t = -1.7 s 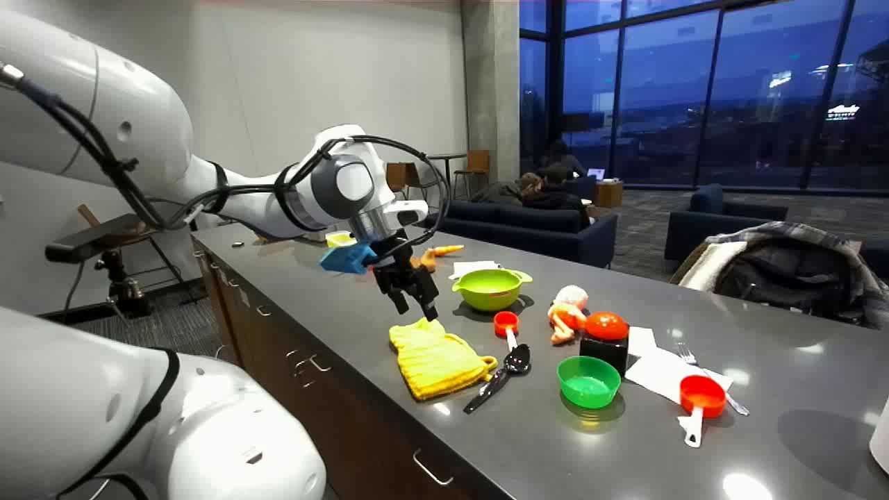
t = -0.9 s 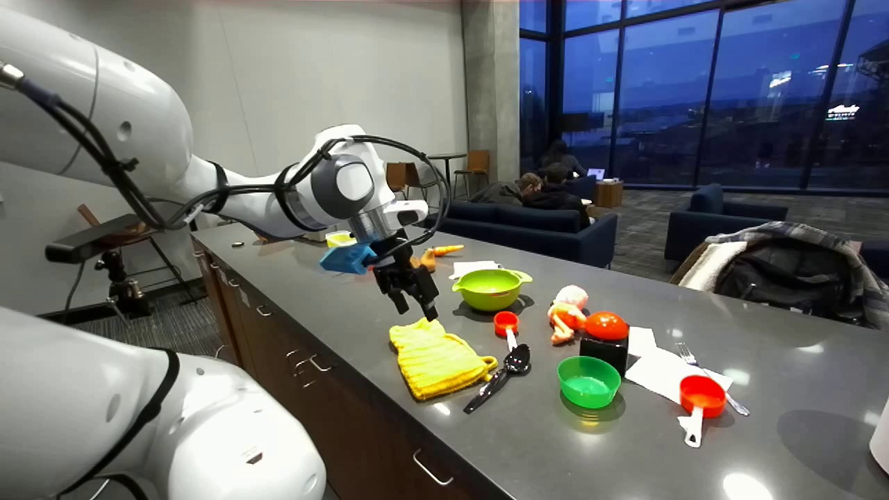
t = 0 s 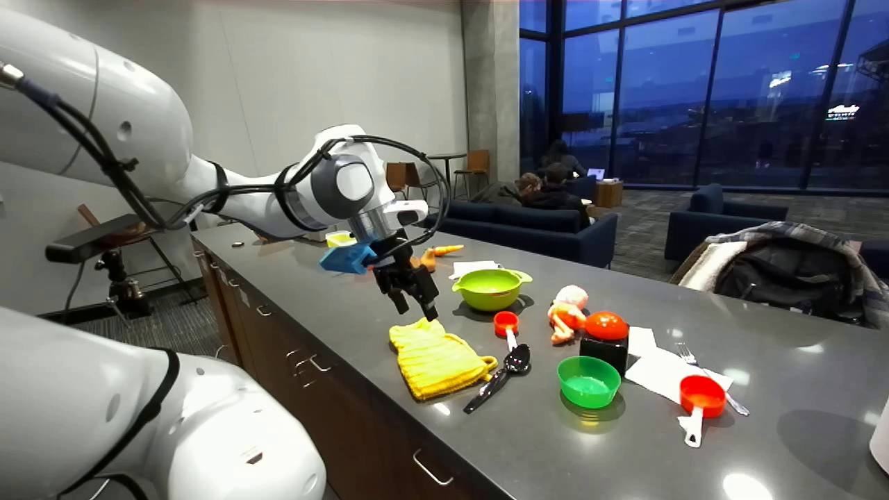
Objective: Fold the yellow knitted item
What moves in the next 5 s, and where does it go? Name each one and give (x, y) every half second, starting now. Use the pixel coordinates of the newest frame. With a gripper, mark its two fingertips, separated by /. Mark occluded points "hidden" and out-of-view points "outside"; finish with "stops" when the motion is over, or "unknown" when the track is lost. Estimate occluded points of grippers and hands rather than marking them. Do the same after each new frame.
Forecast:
yellow knitted item: (438, 358) (438, 358) (438, 358) (438, 358) (438, 358) (438, 359) (437, 360) (436, 360) (430, 349) (423, 337) (415, 324)
gripper: (434, 319)/(407, 312) (433, 320)/(406, 313) (431, 331)/(404, 324) (444, 353)/(421, 339) (455, 372)/(433, 358) (454, 385)/(433, 370) (446, 377)/(432, 368) (436, 369)/(434, 368) (431, 323)/(429, 323) (413, 294)/(411, 294) (406, 301)/(403, 301)

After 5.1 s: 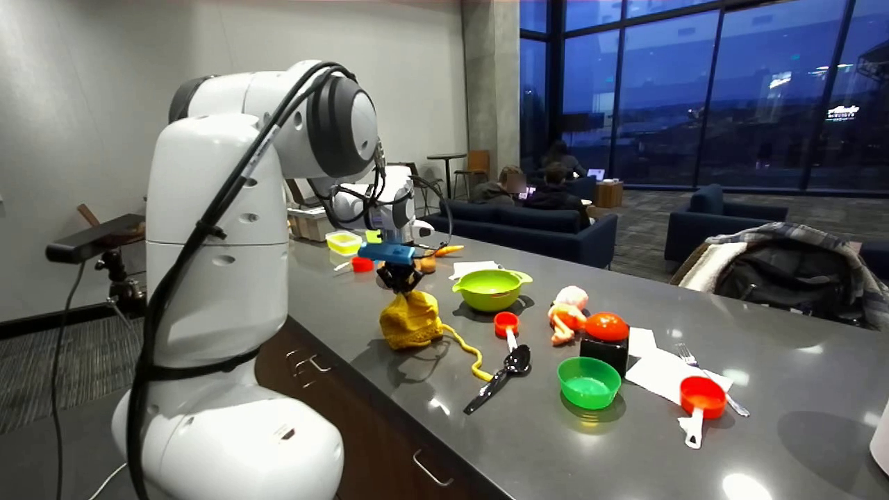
gripper: (405, 302)/(402, 302) (399, 318)/(396, 318) (398, 327)/(395, 326) (402, 324)/(387, 319) (416, 308)/(387, 305) (422, 298)/(393, 296) (423, 307)/(394, 304) (409, 313)/(380, 311) (396, 323)/(367, 320) (392, 327)/(366, 325) (384, 324)/(374, 323)

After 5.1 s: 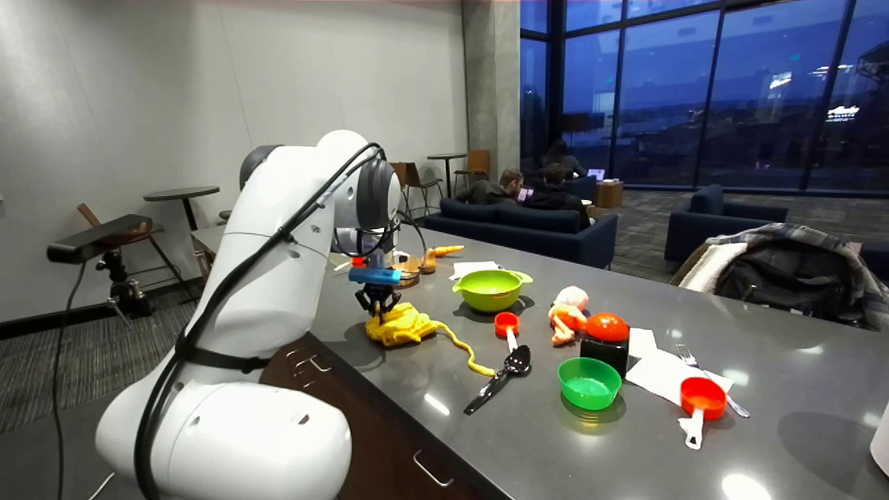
gripper: (382, 323)/(376, 322) (389, 308)/(386, 308) (407, 293)/(405, 292) (409, 314)/(407, 313) (398, 347)/(396, 346) (400, 359)/(390, 354) (412, 350)/(389, 341) (415, 329)/(392, 324) (408, 328)/(400, 326) (405, 329)/(405, 329) (407, 329)/(406, 329)

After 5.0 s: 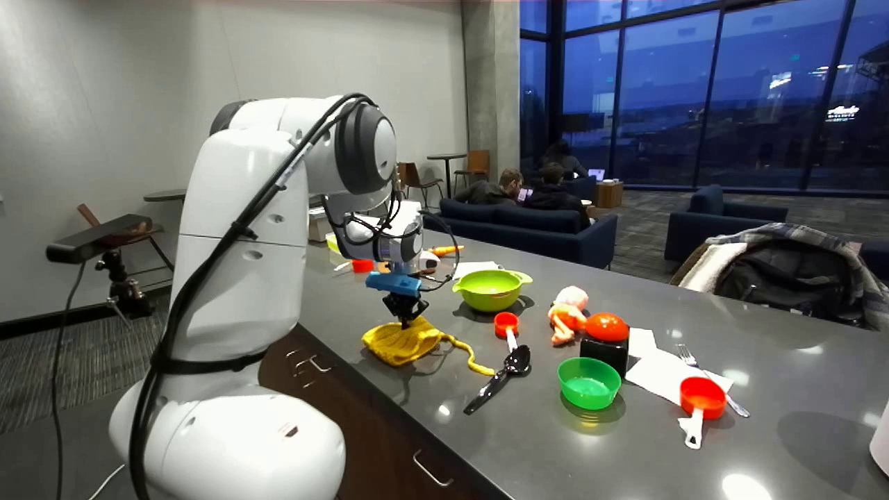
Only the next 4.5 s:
gripper: (407, 329)/(406, 329) (411, 320)/(410, 320) (414, 310)/(414, 310) (422, 306)/(412, 305) (430, 292)/(407, 292) (436, 272)/(414, 271) (453, 280)/(431, 278) (467, 303)/(438, 298) (455, 319)/(417, 307) (467, 314)/(425, 298)

